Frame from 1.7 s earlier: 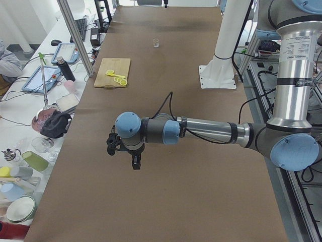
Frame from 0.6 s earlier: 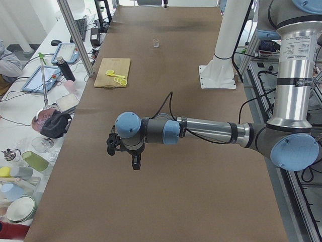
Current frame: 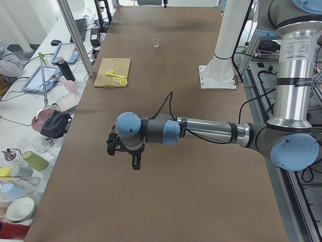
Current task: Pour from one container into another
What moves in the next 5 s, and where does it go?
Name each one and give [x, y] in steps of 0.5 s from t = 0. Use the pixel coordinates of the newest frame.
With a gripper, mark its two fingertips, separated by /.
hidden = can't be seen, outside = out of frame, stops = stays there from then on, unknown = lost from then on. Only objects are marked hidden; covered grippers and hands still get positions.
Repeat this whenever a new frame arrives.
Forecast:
robot's right gripper: [166, 9]/[167, 5] [166, 9]/[167, 5] [166, 9]/[167, 5] [166, 9]/[167, 5] [166, 9]/[167, 5] [166, 9]/[167, 5] [166, 9]/[167, 5] [163, 8]/[163, 4] [159, 7]/[159, 4] [156, 9]/[155, 6] [155, 14]/[152, 12]

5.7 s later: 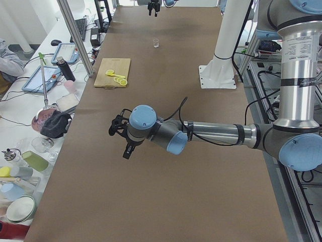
robot's left gripper: [128, 155]/[135, 138] [127, 143]/[139, 130] [129, 137]/[142, 127] [131, 127]/[141, 117] [143, 118]/[151, 108] [157, 130]/[163, 119] [165, 147]/[169, 135] [164, 154]/[167, 141] [157, 152]/[158, 140] [152, 144]/[153, 132] [150, 140]/[150, 128]
robot's right gripper: [156, 18]/[151, 17] [157, 21]/[152, 20] [158, 23]/[151, 22] [157, 24]/[149, 23] [158, 25]/[149, 24] [161, 30]/[151, 28] [162, 34]/[152, 34] [159, 38]/[150, 37] [161, 41]/[151, 41] [161, 43]/[152, 43] [160, 44]/[150, 44]

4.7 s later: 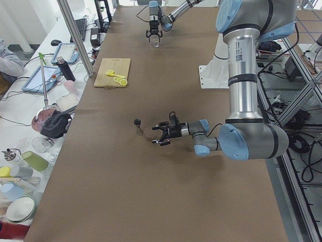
small clear glass: [156, 43] [156, 43] [156, 43] [153, 38] [150, 34] [146, 28] [142, 22] [140, 21] [140, 19] [142, 18] [143, 15]
steel jigger: [138, 127] [138, 127] [138, 127] [138, 127] [138, 127] [138, 127] [138, 127] [138, 127] [138, 126] [137, 123] [136, 106]
robot's left gripper: [152, 141]/[152, 130] [149, 139]/[148, 128] [147, 137]/[146, 126] [144, 136]/[144, 125] [138, 135]/[138, 124] [135, 133]/[135, 124] [134, 131]/[134, 126] [134, 131]/[134, 126] [135, 131]/[134, 126] [134, 129]/[134, 127] [133, 112]/[133, 109]
robot's right gripper: [160, 44]/[151, 44] [160, 45]/[151, 45] [160, 45]/[152, 46] [157, 44]/[153, 44] [154, 38]/[149, 38] [150, 31]/[145, 30] [144, 25]/[139, 24] [143, 22]/[138, 21] [143, 23]/[137, 22] [145, 22]/[139, 21] [146, 19]/[141, 19]

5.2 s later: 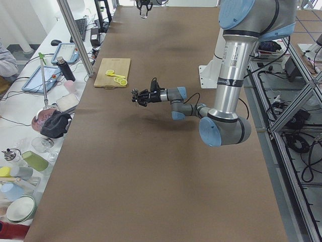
small clear glass: [144, 14] [145, 11] [145, 9] [145, 8] [145, 6] [145, 7] [146, 13] [146, 15] [146, 18] [145, 20] [146, 22]
steel jigger: [136, 97] [137, 77] [139, 61] [143, 55] [147, 48] [150, 43] stops
robot's left gripper: [132, 97]/[133, 94] [133, 72]/[134, 70] [136, 60]/[137, 59] [138, 57]/[140, 56] [140, 49]/[142, 48] [146, 45]/[148, 44] stops
robot's right gripper: [147, 17]/[142, 16] [148, 14]/[142, 13] [151, 12]/[145, 11] [150, 10]/[144, 9] [149, 9]/[143, 8] [149, 10]/[143, 10] [150, 17]/[144, 17] [150, 21]/[144, 21] [149, 24]/[143, 24] stops

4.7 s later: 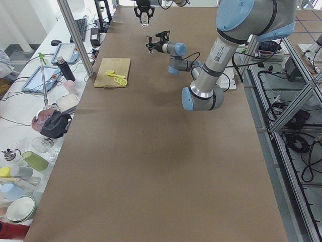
small clear glass: [145, 21] [147, 23] [150, 24] [151, 26] [152, 27] [152, 27] [151, 28] stops
robot's right gripper: [149, 26]/[143, 26] [150, 26]/[144, 26] [153, 27]/[147, 28] [155, 29]/[149, 30] [156, 29]/[150, 30] [156, 31]/[149, 32] stops

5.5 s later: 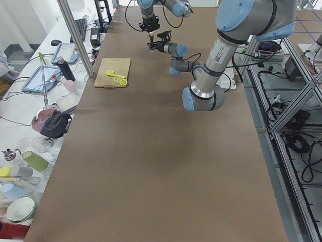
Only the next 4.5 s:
small clear glass: [150, 31] [149, 29] [147, 26] [146, 20] [146, 16] [149, 19] [151, 23] [151, 26] [152, 30] [152, 32]
steel jigger: [152, 43] [152, 43] [152, 43] [149, 45] [146, 50] [139, 70] [135, 85] [133, 95] [131, 105] [130, 110]
robot's left gripper: [148, 45]/[150, 44] [148, 45]/[150, 44] [148, 45]/[150, 44] [148, 46]/[150, 45] [142, 49]/[144, 48] [133, 68]/[135, 67] [132, 91]/[134, 90] [134, 110]/[136, 108] [126, 112]/[128, 110] [129, 113]/[131, 111]
robot's right gripper: [154, 30]/[148, 33] [152, 29]/[146, 31] [151, 29]/[145, 31] [148, 23]/[142, 25] [149, 19]/[143, 19] [152, 24]/[147, 24] [153, 27]/[148, 26] [155, 30]/[149, 29] [156, 34]/[150, 33] [156, 36]/[151, 35]

